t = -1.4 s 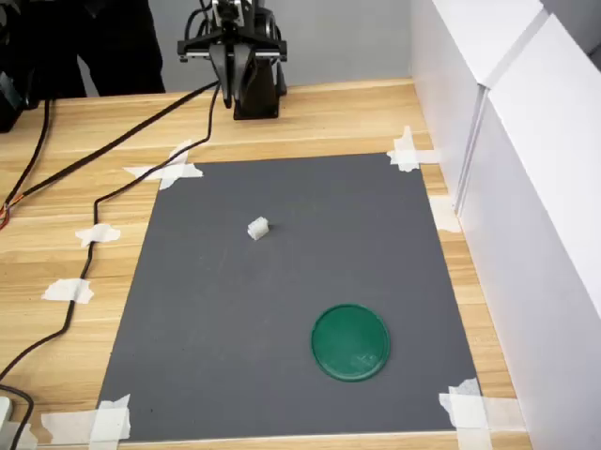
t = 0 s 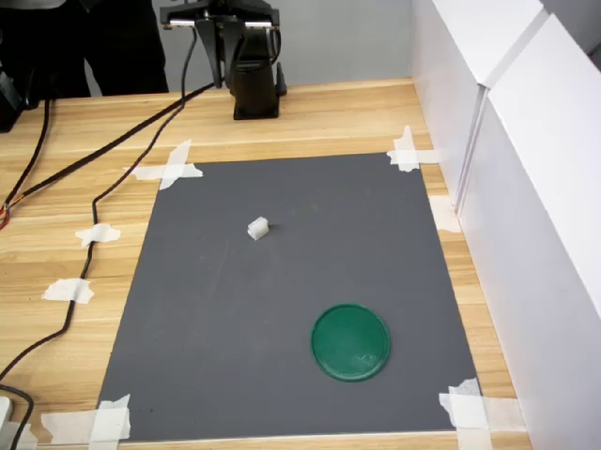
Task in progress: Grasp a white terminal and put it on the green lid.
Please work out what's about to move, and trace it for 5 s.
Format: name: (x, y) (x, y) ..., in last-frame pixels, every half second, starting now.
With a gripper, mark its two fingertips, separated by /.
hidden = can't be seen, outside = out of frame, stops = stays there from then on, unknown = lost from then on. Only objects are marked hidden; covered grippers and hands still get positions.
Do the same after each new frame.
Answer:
white terminal: (258, 228) (258, 228) (258, 228) (258, 228) (258, 228) (258, 228) (258, 228) (258, 228) (258, 228) (253, 233) (271, 244)
gripper: (227, 87)/(220, 87) (218, 81)/(214, 82) (252, 124)/(207, 137) (267, 188)/(213, 205) (265, 209)/(211, 226) (268, 206)/(215, 224) (277, 204)/(223, 220) (278, 219)/(226, 235) (278, 223)/(227, 239) (264, 228)/(242, 235) (287, 241)/(264, 249)

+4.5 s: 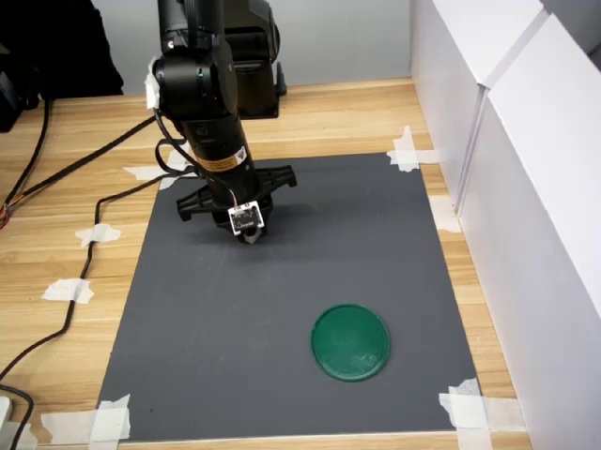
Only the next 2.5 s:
white terminal: (253, 233) (271, 244) (333, 322) (342, 327) stops
gripper: (264, 228)/(242, 235) (287, 241)/(264, 249) (344, 311)/(320, 323) (352, 316)/(330, 329) (365, 308)/(322, 333) (281, 186)/(275, 187)

